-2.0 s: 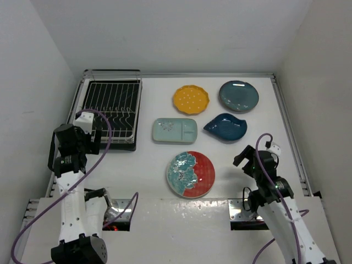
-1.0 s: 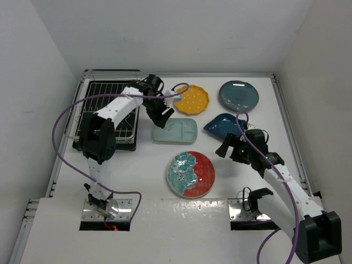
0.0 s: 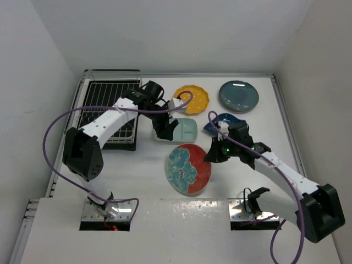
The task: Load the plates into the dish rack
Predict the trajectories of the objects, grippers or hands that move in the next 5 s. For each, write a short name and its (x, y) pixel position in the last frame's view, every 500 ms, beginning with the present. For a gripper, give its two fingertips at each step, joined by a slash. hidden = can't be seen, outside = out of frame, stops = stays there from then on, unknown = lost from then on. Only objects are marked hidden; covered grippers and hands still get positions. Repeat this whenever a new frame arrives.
red and teal floral plate: (188, 169) (187, 156) (184, 149) (179, 129) (107, 76) (76, 96) (77, 103) (79, 110) stops
robot's left gripper: (170, 127)/(173, 140) (176, 125)/(178, 138) (180, 138)/(180, 139) (170, 118)/(170, 118) (91, 68)/(91, 69) (61, 95)/(61, 95) (65, 101)/(66, 101) (61, 107)/(74, 106) (55, 90)/(75, 91) (55, 79)/(77, 83) (58, 75)/(79, 79)
robot's right gripper: (204, 159)/(205, 159) (202, 147)/(203, 147) (201, 142)/(202, 141) (197, 129)/(214, 124) (203, 123)/(222, 121) (198, 123)/(217, 121) (199, 123)/(217, 121) (203, 114)/(220, 116) (238, 103)/(245, 108) (247, 104)/(257, 115) (249, 103)/(249, 104)

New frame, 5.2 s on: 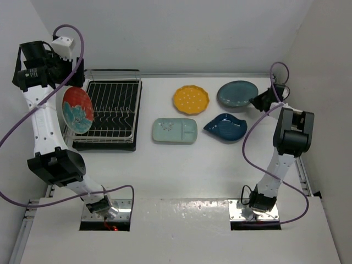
dark teal round plate: (238, 94) (211, 101) (165, 137) (164, 141) (163, 138) (161, 130) (131, 112) (85, 93) (85, 106) (85, 109) (85, 110)
robot's left gripper: (65, 74)/(84, 79) (100, 76)/(114, 82) (143, 96)/(151, 105) (148, 107)/(154, 116) (154, 113)/(159, 124) (155, 125)/(155, 125) (123, 90)/(124, 90) (78, 92)/(79, 92) (79, 102)/(80, 102) (71, 106)/(79, 106) (65, 89)/(86, 90)
robot's right gripper: (251, 100)/(251, 100) (229, 89)/(230, 89) (182, 123)/(183, 123) (178, 126)/(179, 125) (177, 122)/(178, 121) (177, 118)/(178, 117) (177, 110)/(191, 106) (180, 109)/(196, 107) (180, 108)/(195, 106) (183, 110)/(198, 108) (190, 108)/(206, 109)

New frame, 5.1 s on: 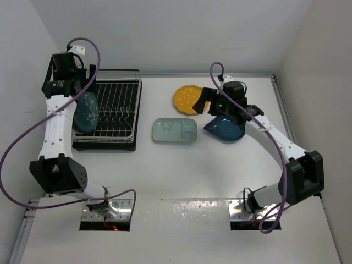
yellow polka-dot plate: (191, 100) (191, 100) (189, 99) (188, 102) (186, 99) (180, 116) (179, 123) (177, 124) (158, 100) (120, 86) (95, 98)
robot's left gripper: (66, 83)/(89, 85) (74, 76)/(95, 78) (68, 77)/(91, 79) (76, 79)/(97, 82) (113, 86)/(130, 93) (150, 102)/(162, 109) (159, 116)/(167, 120) (165, 119)/(165, 119) (149, 97)/(149, 97) (98, 64)/(98, 64) (78, 89)/(78, 89)
robot's right gripper: (194, 107)/(211, 109) (203, 101)/(216, 105) (203, 99)/(210, 103) (205, 102)/(205, 103) (206, 97)/(207, 97) (200, 116)/(200, 116) (199, 123)/(200, 124) (198, 123)/(199, 124) (191, 108)/(200, 115) (191, 109)/(201, 115) (190, 105)/(200, 111)

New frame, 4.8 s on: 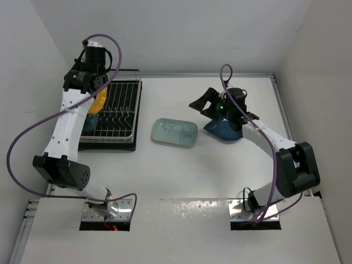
yellow polka-dot plate: (96, 94) (93, 101) (89, 102) (89, 103) (93, 106) (97, 110) stops
pale green rectangular plate: (174, 133) (174, 133) (174, 133) (174, 133) (174, 133) (174, 133) (174, 133) (174, 133) (174, 133) (169, 139) (172, 146)
robot's left gripper: (79, 82)/(79, 82) (74, 88)/(74, 88) (79, 98)/(79, 98) (78, 97)/(78, 97) (80, 95)/(80, 95) (88, 102)/(88, 102) (84, 103)/(85, 103) (71, 88)/(91, 93) (95, 96)/(114, 106) (134, 109)/(147, 123) (164, 124)/(170, 138)
robot's right gripper: (190, 105)/(201, 112) (196, 114)/(208, 118) (201, 117)/(213, 121) (201, 118)/(214, 122) (203, 117)/(217, 122) (205, 116)/(218, 121) (205, 117)/(218, 122) (193, 130)/(207, 133) (184, 133)/(194, 135) (193, 140)/(193, 140) (191, 134)/(191, 134)

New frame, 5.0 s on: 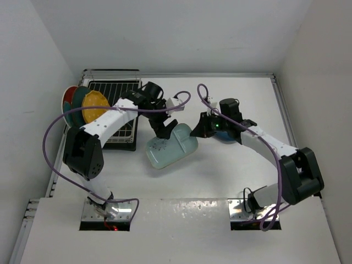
pale green rectangular plate: (172, 146) (174, 148) (166, 137) (142, 95) (106, 100) (106, 109) (108, 111) (107, 111) (111, 112) stops
robot's left gripper: (163, 124)/(170, 138) (169, 138)/(169, 140) (162, 129)/(162, 129) (131, 84)/(131, 84) (96, 93)/(96, 93) (95, 103)/(95, 103) (100, 104)/(100, 104) (98, 104)/(98, 104) (104, 106)/(104, 106) (99, 102)/(108, 105) (93, 89)/(109, 93)
robot's right gripper: (191, 134)/(191, 134) (191, 132)/(191, 132) (185, 126)/(193, 123) (189, 114)/(203, 113) (191, 118)/(206, 117) (192, 119)/(208, 119) (194, 119)/(210, 119) (195, 120)/(210, 119) (195, 121)/(211, 120) (204, 124)/(221, 125) (232, 134)/(248, 144)

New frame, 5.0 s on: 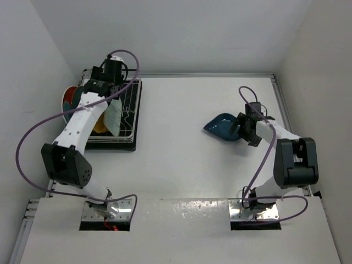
dark blue leaf-shaped plate: (226, 127) (217, 123) (189, 131) (172, 135) (164, 125) (131, 90) (118, 106) (119, 112) (121, 113) (126, 115) (126, 116)
robot's left gripper: (93, 89)/(109, 93) (112, 98)/(129, 108) (139, 109)/(153, 121) (153, 117)/(161, 126) (153, 121)/(153, 121) (116, 89)/(116, 89) (107, 102)/(107, 102) (109, 109)/(109, 109) (112, 110)/(112, 110) (116, 112)/(119, 111) (108, 110)/(124, 111)
robot's right gripper: (232, 134)/(248, 144) (233, 129)/(233, 130) (204, 128)/(204, 128) (186, 125)/(187, 125) (181, 121)/(182, 121) (175, 112)/(185, 112) (177, 114)/(189, 115) (178, 116)/(190, 117) (181, 117)/(193, 118) stops

